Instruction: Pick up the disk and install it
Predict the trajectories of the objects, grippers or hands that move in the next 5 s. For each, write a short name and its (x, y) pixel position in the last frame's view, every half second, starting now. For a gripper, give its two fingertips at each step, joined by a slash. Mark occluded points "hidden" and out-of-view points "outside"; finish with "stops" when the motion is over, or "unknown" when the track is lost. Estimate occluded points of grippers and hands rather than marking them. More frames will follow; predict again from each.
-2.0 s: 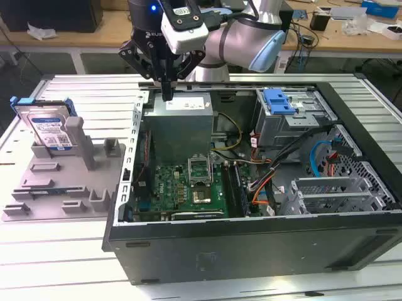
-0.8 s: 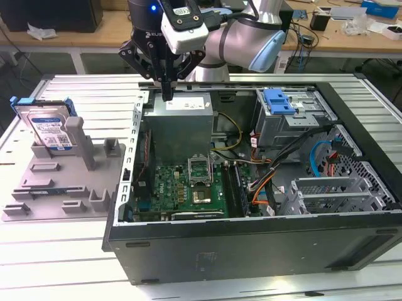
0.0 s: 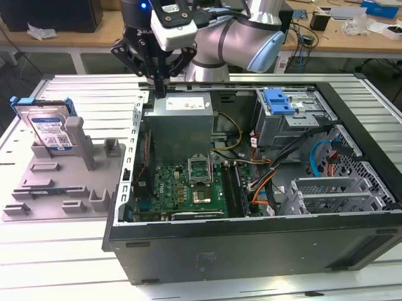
gripper: (157, 95)/(156, 95) (149, 92)/(149, 92) (138, 88)/(138, 88) (128, 85)/(128, 85) (113, 83)/(113, 83) (101, 81)/(101, 81) (83, 78)/(83, 78) (73, 76)/(72, 76) (60, 74)/(59, 74) (49, 73)/(49, 73) (39, 71)/(39, 71)

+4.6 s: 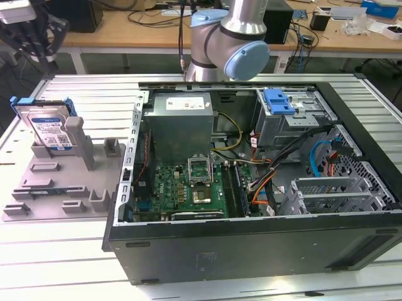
gripper: (48, 72)/(47, 72) (36, 71)/(36, 71) (26, 69)/(26, 69) stops

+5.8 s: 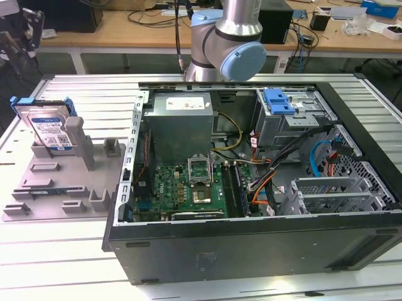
gripper: (27, 69)/(19, 70) (31, 68)/(12, 70) (32, 67)/(10, 70) (32, 66)/(9, 71) (31, 66)/(9, 71) (30, 65)/(8, 72) (29, 65)/(8, 72) (28, 65)/(8, 73) stops

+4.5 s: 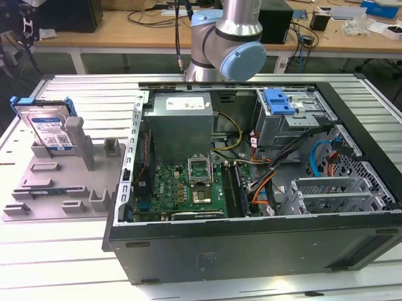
gripper: (26, 66)/(7, 75) (26, 67)/(7, 76) (25, 67)/(8, 77) (23, 69)/(7, 79) (23, 71)/(8, 80) (23, 72)/(10, 81) (24, 72)/(12, 82) (24, 72)/(13, 82) (24, 73)/(13, 82) (23, 73)/(12, 82) (20, 74)/(9, 83)

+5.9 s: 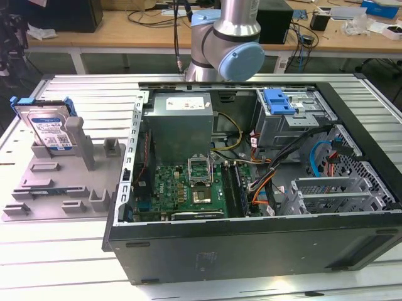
gripper: (20, 77)/(9, 87) (20, 79)/(10, 89) (22, 81)/(11, 91) (24, 83)/(14, 93) (25, 85)/(15, 95) (26, 87)/(16, 97) (26, 87)/(16, 98) (26, 87)/(16, 98) (26, 88)/(17, 99) (27, 90)/(17, 100) (26, 92)/(17, 102)

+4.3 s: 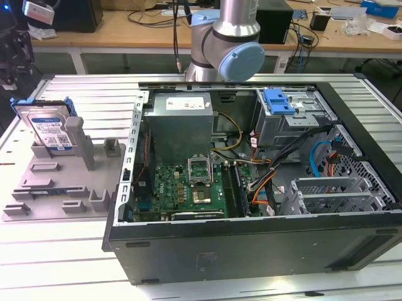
gripper: (27, 89)/(17, 99) (27, 91)/(17, 101) (26, 93)/(17, 103) (27, 94)/(18, 104) (28, 95)/(18, 106) (29, 97)/(19, 107) (30, 98)/(20, 108) (31, 99)/(21, 110) stops

